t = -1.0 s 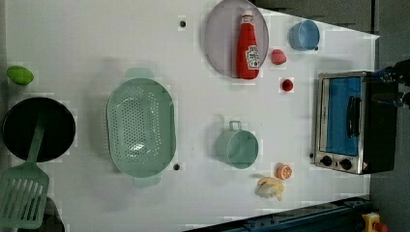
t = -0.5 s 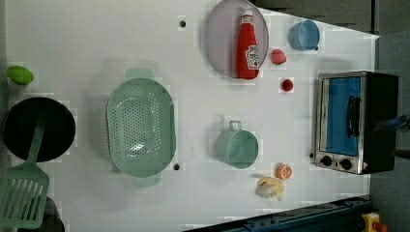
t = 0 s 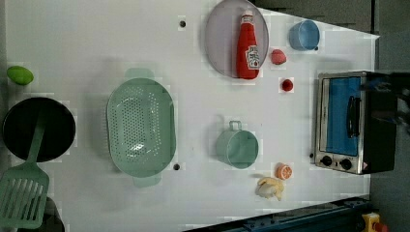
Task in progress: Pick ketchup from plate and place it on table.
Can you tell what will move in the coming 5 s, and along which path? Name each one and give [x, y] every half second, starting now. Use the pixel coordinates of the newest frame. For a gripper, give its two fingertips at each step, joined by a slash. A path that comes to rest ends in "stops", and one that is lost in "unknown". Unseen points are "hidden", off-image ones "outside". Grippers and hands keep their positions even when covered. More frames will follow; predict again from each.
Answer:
red ketchup bottle: [248, 47] [248, 47] [248, 47] [248, 47] [248, 47] [248, 47] [249, 46] [281, 50] [335, 56] [345, 98] [308, 124]
robot gripper: [362, 87]/[373, 115] [312, 79]/[326, 100] [265, 70]/[283, 85] [253, 62]/[273, 71] [241, 53]/[263, 57] [235, 51]/[257, 52] [235, 51]/[255, 51] [267, 53]/[287, 54] [319, 57]/[341, 58] [328, 99]/[351, 100] [293, 125]/[314, 126]

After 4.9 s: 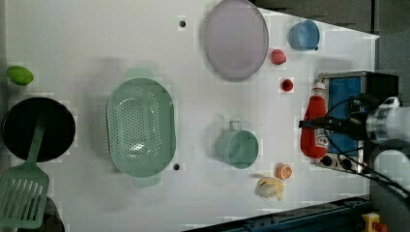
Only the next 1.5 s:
red ketchup bottle: [315, 122] [287, 127] [280, 129] [272, 131]
robot gripper: [300, 124]/[321, 125] [276, 127]/[295, 128] [310, 116]/[327, 127] [345, 105]/[359, 126]

